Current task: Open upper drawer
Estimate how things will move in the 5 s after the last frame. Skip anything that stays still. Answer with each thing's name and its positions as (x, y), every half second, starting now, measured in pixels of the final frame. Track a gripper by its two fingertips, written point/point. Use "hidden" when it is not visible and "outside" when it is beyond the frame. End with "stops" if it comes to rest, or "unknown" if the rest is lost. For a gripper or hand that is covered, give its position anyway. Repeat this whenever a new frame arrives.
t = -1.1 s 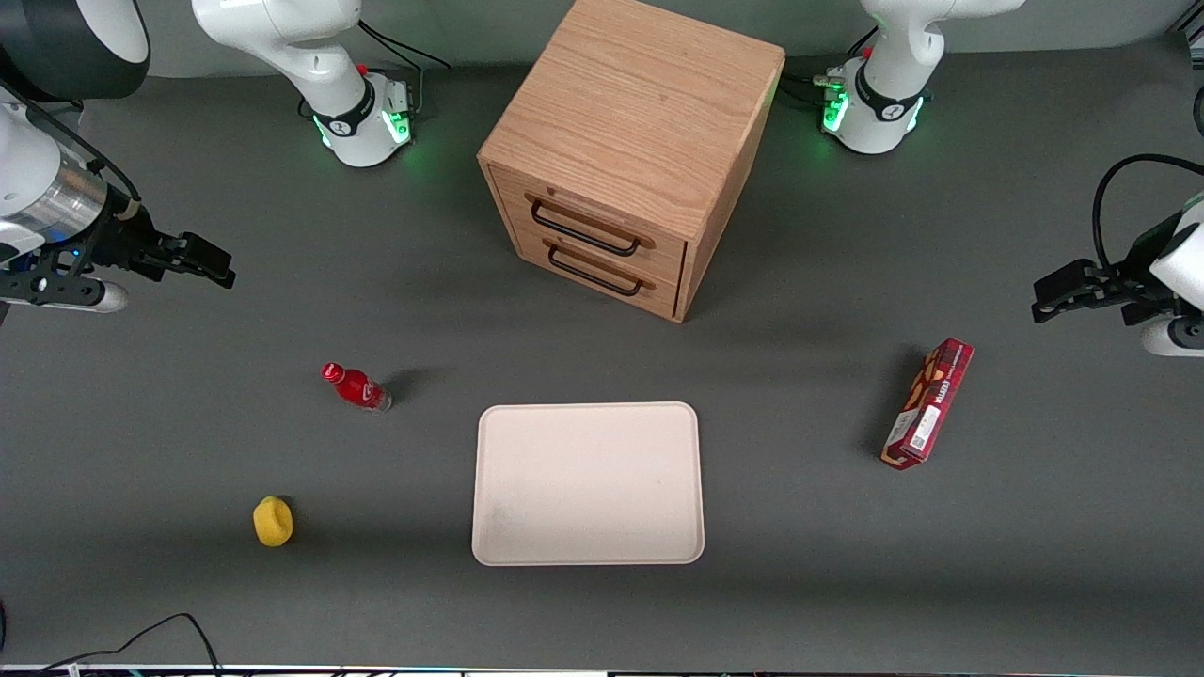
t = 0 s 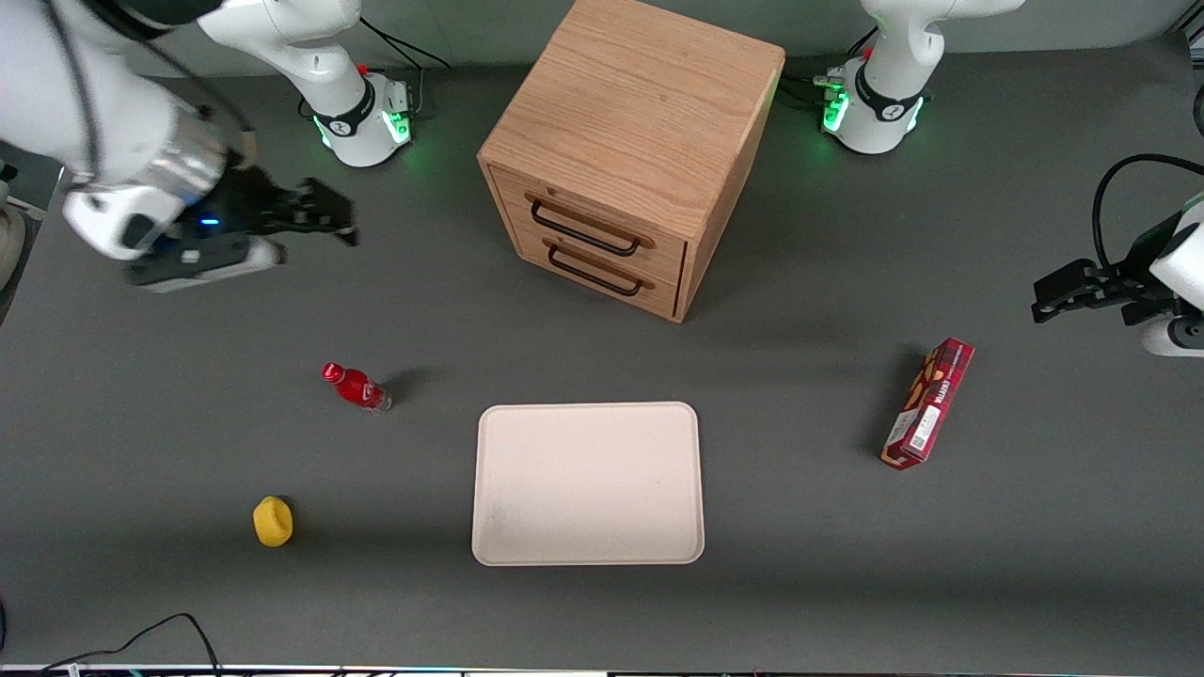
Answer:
upper wooden drawer: (623, 158) (623, 158) (623, 158) (623, 158) (613, 175) (586, 228) (569, 264) (553, 292) stops
gripper: (288, 256)/(355, 240) (479, 256)/(530, 214) (549, 275)/(589, 231) (558, 275)/(595, 232) (551, 295)/(585, 249) (506, 362)/(542, 317) (488, 404)/(522, 358) (459, 438)/(491, 389) (432, 461)/(465, 406) (335, 372)/(395, 313) (186, 272)/(262, 262)

